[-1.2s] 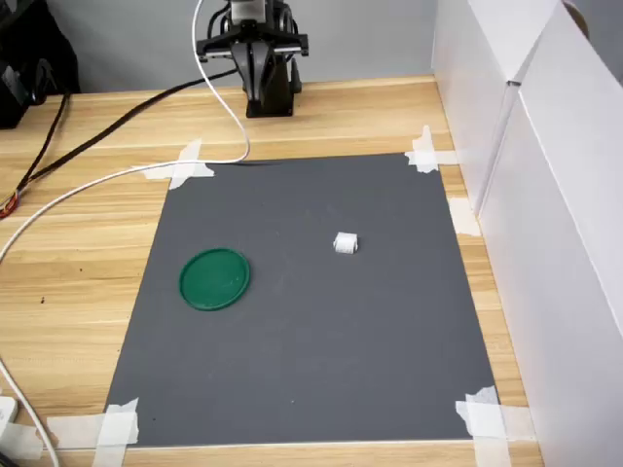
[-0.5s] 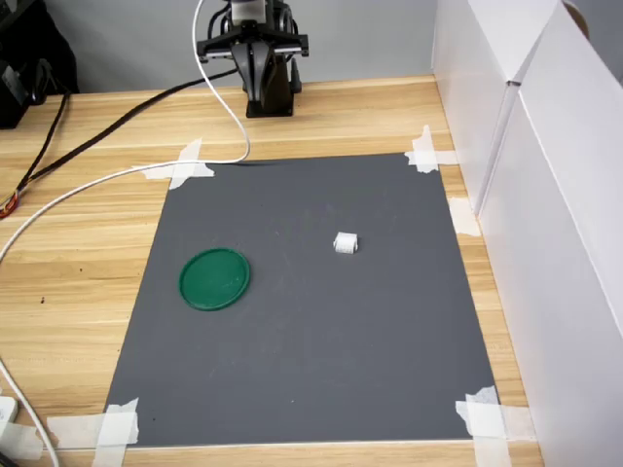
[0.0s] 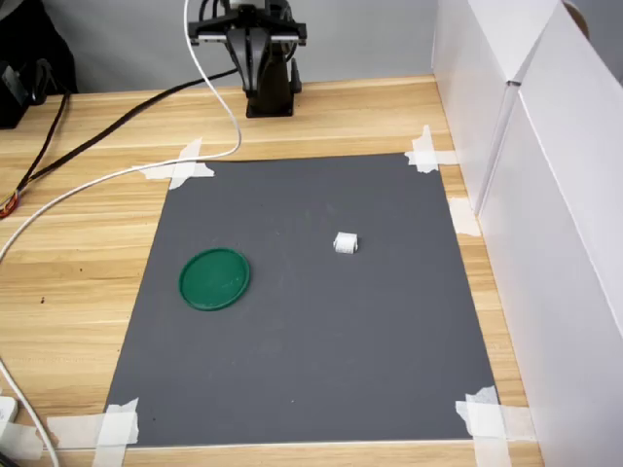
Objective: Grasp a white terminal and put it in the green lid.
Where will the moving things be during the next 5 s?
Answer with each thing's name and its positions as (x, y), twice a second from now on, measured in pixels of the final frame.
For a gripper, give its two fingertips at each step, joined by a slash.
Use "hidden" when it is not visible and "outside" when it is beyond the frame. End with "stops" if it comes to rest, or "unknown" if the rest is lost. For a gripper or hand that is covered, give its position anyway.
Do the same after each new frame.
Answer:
white terminal: (346, 243) (346, 243) (346, 243) (346, 243) (346, 243) (346, 243) (346, 243) (346, 243) (346, 243) (346, 243) (342, 221)
gripper: (255, 97)/(255, 97) (245, 88)/(245, 88) (272, 110)/(272, 110) (315, 132)/(312, 135) (328, 150)/(298, 187) (349, 137)/(331, 177) (351, 179)/(335, 220) (352, 207)/(337, 247) (354, 217)/(338, 257) (354, 223)/(340, 258) (352, 234)/(344, 250)

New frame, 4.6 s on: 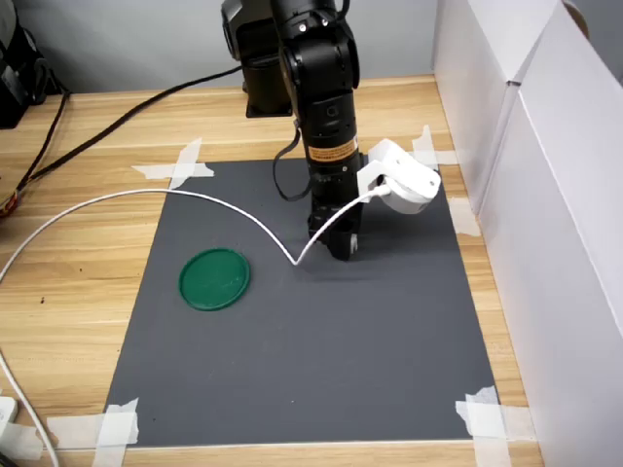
white terminal: (346, 243) (341, 216) (336, 189) (275, 205) (214, 221) (199, 245) (211, 257) (213, 270) stops
gripper: (353, 227)/(342, 256) (352, 231)/(344, 247) (338, 182)/(326, 199) (234, 183)/(215, 199) (188, 191)/(162, 205) (210, 240)/(189, 255) (223, 250)/(203, 265) (225, 261)/(204, 277) (234, 264)/(202, 286) (196, 209)/(191, 210) outside

